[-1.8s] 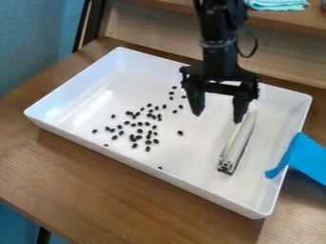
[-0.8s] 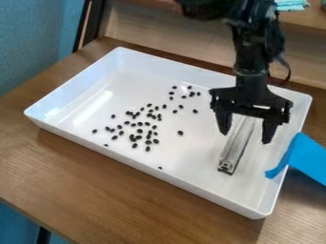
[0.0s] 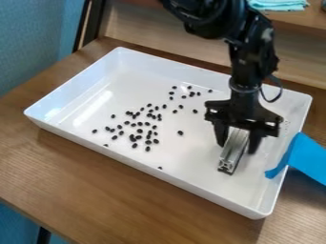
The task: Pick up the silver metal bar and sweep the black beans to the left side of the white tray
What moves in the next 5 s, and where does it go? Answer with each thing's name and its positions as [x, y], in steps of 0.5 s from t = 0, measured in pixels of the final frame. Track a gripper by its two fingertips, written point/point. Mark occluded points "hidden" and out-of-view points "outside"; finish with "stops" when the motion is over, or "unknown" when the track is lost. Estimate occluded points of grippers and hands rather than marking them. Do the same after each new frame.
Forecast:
silver metal bar: [238, 142] [195, 124] [124, 111] [142, 109] [159, 106] [177, 104] [197, 127] [191, 136] [167, 131] [142, 125] [110, 113]
black beans: [149, 121] [148, 121] [128, 115] [119, 115] [110, 115] [101, 115] [99, 115] [98, 115] [98, 115] [97, 114] [94, 113]
black robot gripper: [222, 146]/[251, 153] [184, 127]/[203, 132] [114, 112]/[131, 117] [131, 111]/[149, 115] [149, 110]/[167, 114] [167, 110]/[185, 113] [186, 132]/[205, 136] [179, 139]/[198, 145] [156, 133]/[174, 139] [131, 125]/[148, 132] [99, 113]/[117, 120]

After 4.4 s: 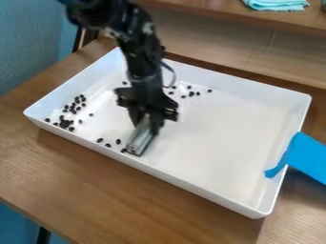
silver metal bar: [148, 127] [116, 115] [85, 103] [105, 99] [159, 101] [214, 103] [248, 106] [246, 109] [227, 106] [195, 96] [182, 84]
black beans: [97, 115] [95, 113] [92, 111] [91, 111] [91, 111] [91, 111] [92, 110] [94, 110] [93, 109] [92, 109] [95, 104]
white tray: [173, 127] [173, 127] [173, 127] [173, 127] [173, 127] [173, 127] [174, 126] [176, 125] [176, 125] [176, 125] [179, 122]
black robot gripper: [137, 128]/[154, 134] [105, 115]/[123, 122] [74, 103]/[92, 110] [94, 100]/[112, 107] [148, 104]/[167, 110] [202, 108]/[221, 113] [235, 111]/[254, 116] [234, 114]/[253, 119] [215, 112]/[233, 117] [184, 101]/[201, 105] [171, 88]/[188, 92]

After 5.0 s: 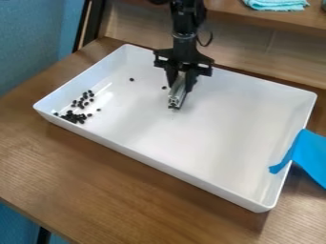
silver metal bar: [182, 84] [188, 83] [195, 82] [200, 84] [197, 95] [198, 91] [198, 88] [167, 82] [146, 75] [125, 69] [104, 63]
black beans: [95, 104] [96, 104] [96, 104] [96, 104] [96, 104] [100, 102] [106, 96] [99, 96] [95, 98] [91, 100] [87, 102]
white tray: [179, 122] [179, 122] [179, 122] [179, 122] [179, 122] [181, 120] [185, 117] [184, 118] [182, 119] [181, 120] [180, 121]
black robot gripper: [171, 88]/[188, 92] [178, 88]/[195, 92] [184, 87]/[202, 91] [188, 89]/[207, 93] [186, 100]/[204, 104] [187, 97]/[204, 101] [188, 93]/[205, 97] [158, 87]/[175, 90] [137, 81]/[154, 84] [116, 75]/[134, 78] [95, 69]/[113, 72]

